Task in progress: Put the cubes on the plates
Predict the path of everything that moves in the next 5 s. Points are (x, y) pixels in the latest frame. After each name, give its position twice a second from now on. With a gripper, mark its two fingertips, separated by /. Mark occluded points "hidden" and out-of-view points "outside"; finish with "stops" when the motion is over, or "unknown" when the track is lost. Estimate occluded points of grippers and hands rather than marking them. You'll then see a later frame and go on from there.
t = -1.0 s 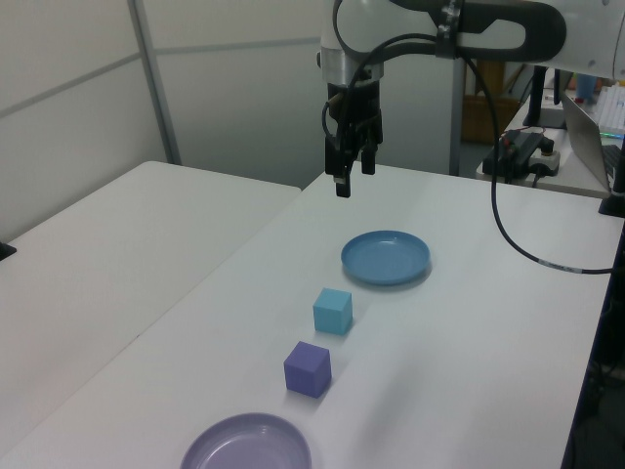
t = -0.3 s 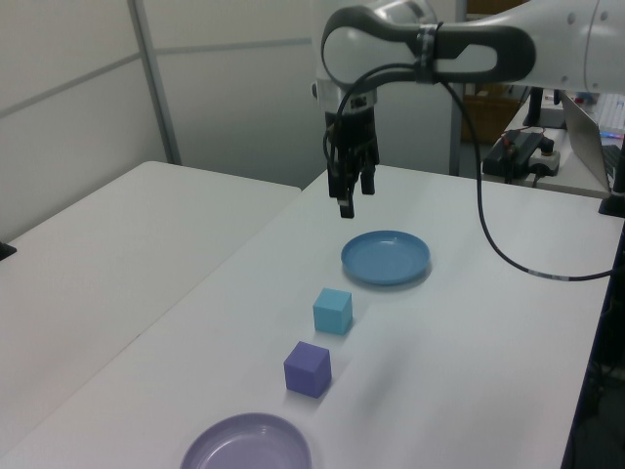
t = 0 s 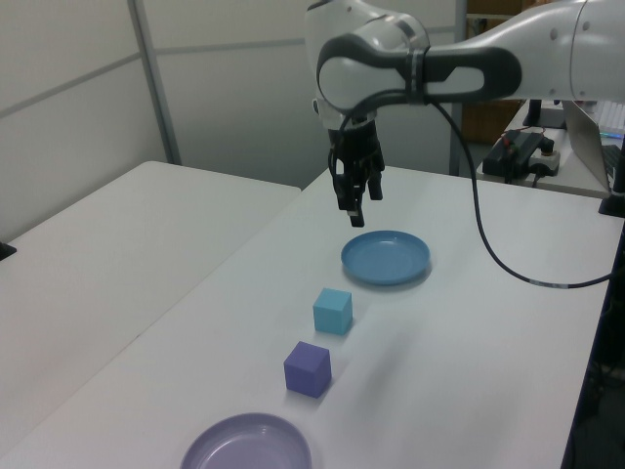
light blue cube: (333, 311) (333, 311) (333, 311) (333, 311) (333, 311) (334, 311) (333, 286) (387, 240) (392, 247) stops
gripper: (377, 200)/(360, 225) (365, 220)/(349, 246) (352, 282)/(335, 311) (348, 287)/(328, 316) (349, 282)/(326, 310) (348, 296)/(329, 322) (343, 278)/(325, 294) (402, 226)/(382, 237) (404, 234)/(380, 248) (393, 220)/(360, 235) (339, 257)/(307, 278)

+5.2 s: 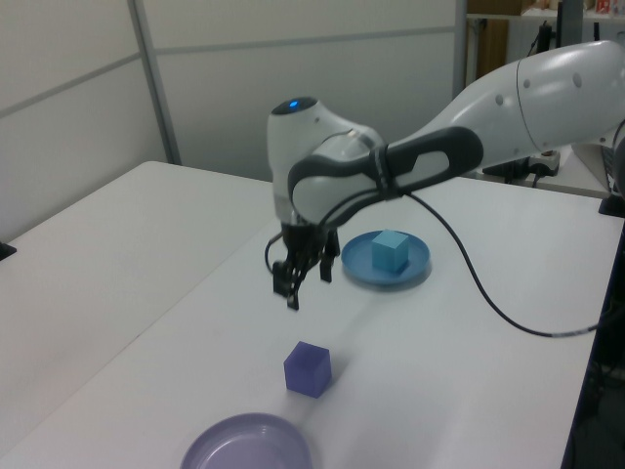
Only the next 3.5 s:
purple cube: (308, 369) (308, 369) (310, 367) (294, 374) (263, 395) (241, 443) (234, 456) (234, 456)
gripper: (325, 283)/(295, 309) (328, 333)/(302, 366) (331, 352)/(307, 385) (316, 354)/(298, 376) (277, 392)/(258, 421) (259, 428)/(241, 463) (268, 406)/(238, 456) (327, 287)/(297, 326)

